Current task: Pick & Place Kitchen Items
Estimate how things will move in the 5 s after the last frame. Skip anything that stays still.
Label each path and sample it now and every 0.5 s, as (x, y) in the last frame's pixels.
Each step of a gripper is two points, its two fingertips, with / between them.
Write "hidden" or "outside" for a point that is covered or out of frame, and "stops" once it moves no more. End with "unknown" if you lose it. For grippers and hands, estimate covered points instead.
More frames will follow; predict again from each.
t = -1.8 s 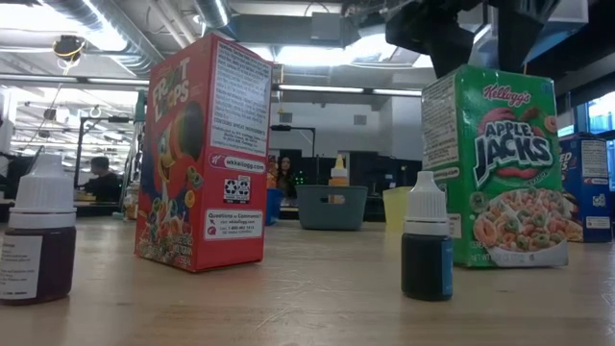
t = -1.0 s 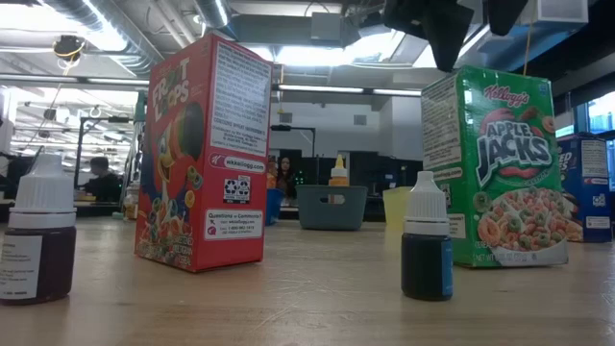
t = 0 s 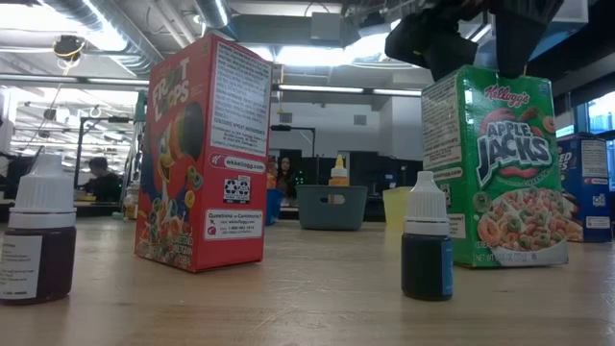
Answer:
green Apple Jacks cereal box: (494, 169) (494, 169) (499, 166) (496, 119) (473, 91) (447, 43) (439, 62) (430, 115) (431, 151) (425, 168) (424, 173)
robot's right gripper: (508, 77)/(452, 107) (505, 104)/(450, 129) (496, 109)/(461, 126) (493, 78)/(472, 86) (466, 66)/(451, 70) (451, 10)/(447, 14) (432, 49)/(439, 52) (421, 104)/(431, 107) (419, 138)/(429, 139) (413, 155)/(423, 155) (411, 159)/(421, 159)

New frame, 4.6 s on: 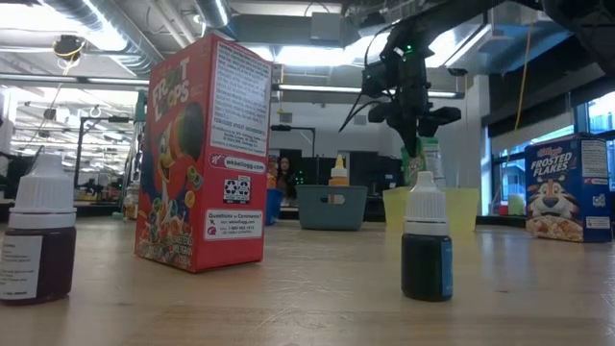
green Apple Jacks cereal box: (424, 171) (424, 173) (425, 180) (425, 187) (428, 192) (430, 193) stops
robot's right gripper: (412, 157)/(422, 157) (412, 159)/(422, 159) (417, 172)/(428, 171) (415, 175)/(426, 175) (421, 182)/(432, 181) (418, 185)/(434, 184) (416, 182)/(435, 182) (418, 172)/(436, 173) (411, 133)/(428, 136) (409, 62)/(419, 72) (429, 18)/(430, 37)

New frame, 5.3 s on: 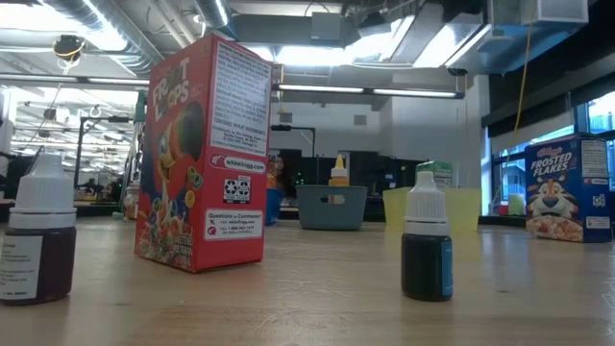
robot's right gripper: outside/(448, 21) outside/(459, 16) outside/(455, 13) outside/(455, 13) outside/(453, 15) outside/(452, 17) (473, 17)/(459, 40) (455, 13)/(441, 36) (441, 6)/(424, 29) outside/(412, 22) (418, 4)/(403, 27)

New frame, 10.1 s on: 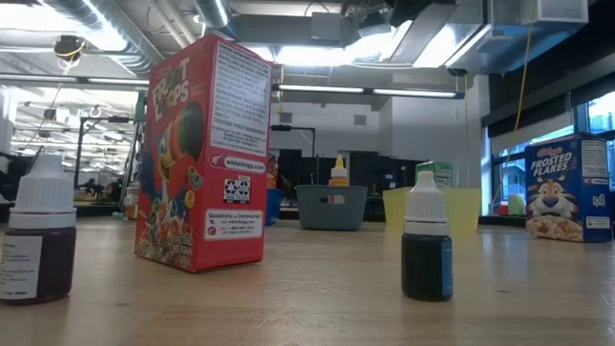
robot's right gripper: (412, 5)/(394, 25) (412, 5)/(394, 25) (412, 5)/(394, 25) (412, 5)/(394, 25) (412, 5)/(394, 25) (412, 5)/(394, 25) (410, 4)/(393, 24) (408, 2)/(391, 22) (408, 2)/(390, 22) outside/(388, 9) outside

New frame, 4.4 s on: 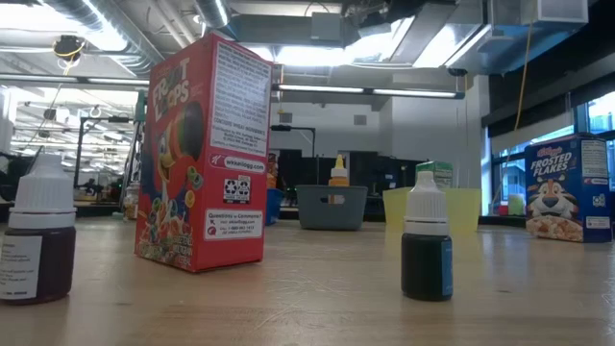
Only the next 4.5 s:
red bottle with white label: hidden hidden (99, 35) (181, 43) (217, 72) (253, 95) (290, 118) (307, 139) (310, 159) (313, 180)
robot's left gripper: outside outside (101, 23)/(99, 11) (178, 45)/(178, 38) (216, 84)/(217, 79) (270, 89)/(270, 85) (290, 114)/(290, 110) (304, 130)/(305, 126) (304, 149)/(306, 146) (307, 173)/(309, 170)
robot's right gripper: outside/(390, 19) outside outside outside outside outside outside outside outside outside

